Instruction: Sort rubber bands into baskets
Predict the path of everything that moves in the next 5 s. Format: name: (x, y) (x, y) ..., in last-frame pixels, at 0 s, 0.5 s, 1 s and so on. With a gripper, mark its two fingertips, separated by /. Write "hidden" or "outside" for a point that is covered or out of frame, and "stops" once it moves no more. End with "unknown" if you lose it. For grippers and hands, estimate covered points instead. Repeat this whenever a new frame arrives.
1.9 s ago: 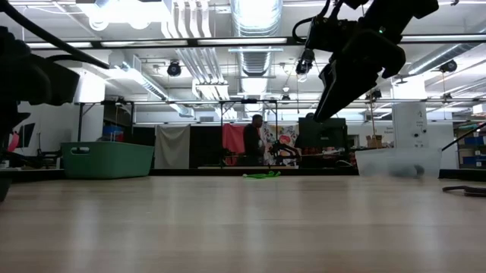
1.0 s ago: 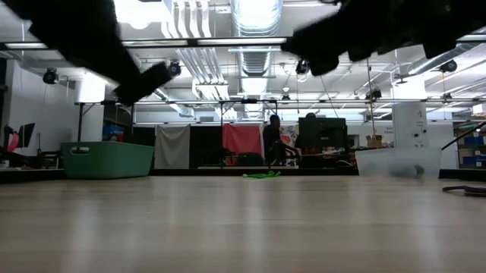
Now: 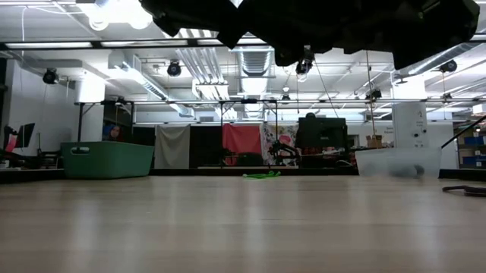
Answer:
wide black rubber band: (235, 27) (253, 60) (271, 92) (310, 115) (355, 135) (378, 153) (370, 168) stops
robot's left gripper: (244, 27)/(244, 27) (244, 28)/(245, 28) (220, 64)/(226, 62) (192, 88)/(199, 89) (195, 91)/(202, 94) (196, 90)/(203, 92) (197, 90)/(203, 92) (198, 91)/(204, 92) (192, 99)/(191, 100) (196, 97)/(196, 98) (197, 96)/(197, 97)
robot's right gripper: (247, 4)/(237, 20) (239, 18)/(239, 18) (252, 63)/(252, 63) (358, 110)/(358, 110) (377, 131)/(379, 130) (376, 133)/(384, 131) (375, 135)/(387, 131) (365, 137)/(375, 135) (395, 121)/(394, 127) (484, 157)/(481, 157) (461, 186)/(461, 186)

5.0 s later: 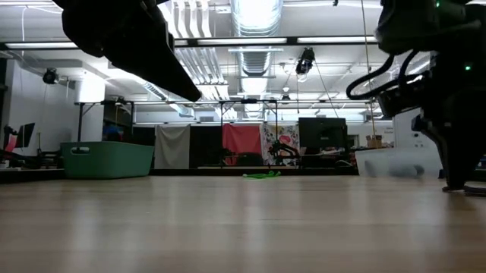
long thin black cord: (469, 190) (451, 190) (433, 190) (428, 190) (399, 181) (286, 136) (251, 78) (262, 68) (263, 75) (270, 81) hidden
robot's left gripper: (197, 96)/(197, 97) (199, 93)/(200, 94) (201, 92)/(201, 92) (202, 91)/(203, 91) (208, 78)/(212, 79) (208, 17)/(203, 1) (184, 31)/(179, 15) (184, 34)/(180, 19) stops
robot's right gripper: (461, 186)/(461, 186) (390, 185)/(390, 185) (401, 158)/(401, 158) (414, 191)/(405, 188) (387, 192)/(387, 192) (283, 65)/(283, 65) (261, 14)/(261, 14) (258, 20)/(258, 20) (259, 26)/(259, 26) (261, 37)/(261, 37) outside

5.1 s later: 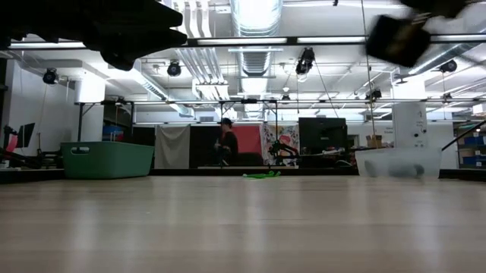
robot's left gripper: (183, 36)/(180, 20) (183, 41)/(179, 25) (182, 44)/(179, 29) (182, 44)/(179, 30) (182, 47)/(178, 33) stops
robot's right gripper: outside outside outside outside outside outside outside outside outside outside (313, 120)/(313, 120)

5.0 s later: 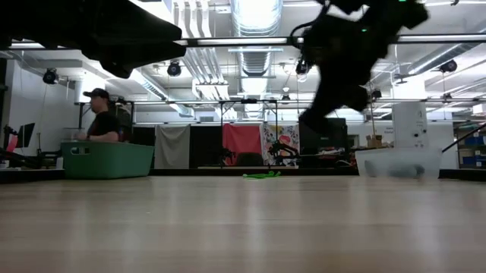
wide black rubber band: (316, 124) (338, 139) (360, 154) (382, 168) stops
robot's left gripper: (183, 49)/(179, 34) (182, 50)/(179, 36) (182, 51)/(179, 38) (182, 52)/(179, 38) (185, 55)/(182, 42) (184, 55)/(182, 43) (184, 59)/(181, 47) (184, 60)/(182, 48) (184, 60)/(182, 48) (183, 65)/(181, 52) (184, 65)/(182, 53)
robot's right gripper: (313, 120)/(313, 120) (363, 112)/(363, 112) (388, 141)/(388, 140) (378, 144)/(387, 140) (295, 125)/(306, 127) (261, 153)/(270, 154) (251, 174)/(256, 174) (246, 183)/(247, 183) (244, 172)/(244, 172) (242, 174)/(242, 174) (240, 173)/(240, 173)

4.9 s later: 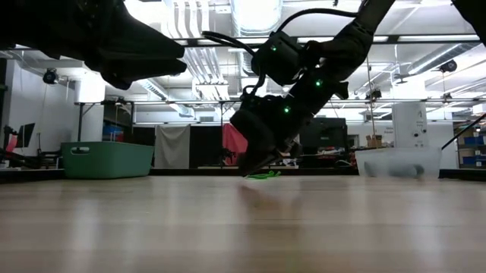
green rubber band: (257, 176) (257, 176) (257, 176) (257, 176) (257, 176) (257, 176) (255, 176) (253, 176) (250, 177) (234, 178) (231, 178)
robot's left gripper: (184, 65)/(182, 53) (184, 66)/(182, 53) (184, 66)/(182, 53) (184, 66)/(182, 53) (184, 66)/(182, 54) (198, 74)/(201, 60) (213, 111)/(216, 107) (218, 105)/(222, 101) (220, 93)/(223, 86) (220, 89)/(223, 81) (217, 94)/(221, 85)
robot's right gripper: (240, 173)/(241, 173) (239, 172)/(239, 172) (239, 173)/(240, 173) (237, 171)/(237, 171) (241, 173)/(241, 173) (246, 175)/(246, 175) (263, 159)/(263, 159) (264, 167)/(264, 167) (255, 180)/(255, 180) (233, 171)/(233, 171) (264, 140)/(264, 140)

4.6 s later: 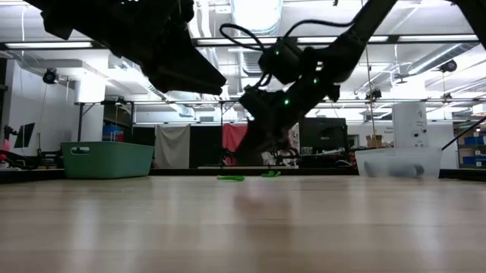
green rubber band: (231, 178) (231, 178) (231, 178) (231, 178) (231, 178) (230, 172) (228, 158) (226, 143) (108, 76) hidden hidden
robot's left gripper: (220, 89)/(223, 82) (217, 94)/(221, 85) (222, 107)/(227, 104) (225, 116)/(227, 117) (238, 141)/(241, 145) (234, 174)/(237, 180) (230, 182)/(230, 182) (231, 138)/(231, 138) (160, 40)/(160, 40) outside outside
robot's right gripper: (235, 160)/(235, 160) (269, 135)/(269, 135) (280, 129)/(280, 129) (302, 116)/(302, 116) (310, 105)/(310, 105) (311, 107)/(311, 107) (310, 107)/(310, 107) (310, 107)/(310, 107) (311, 108)/(311, 108) (311, 112)/(311, 112) (311, 116)/(311, 116)

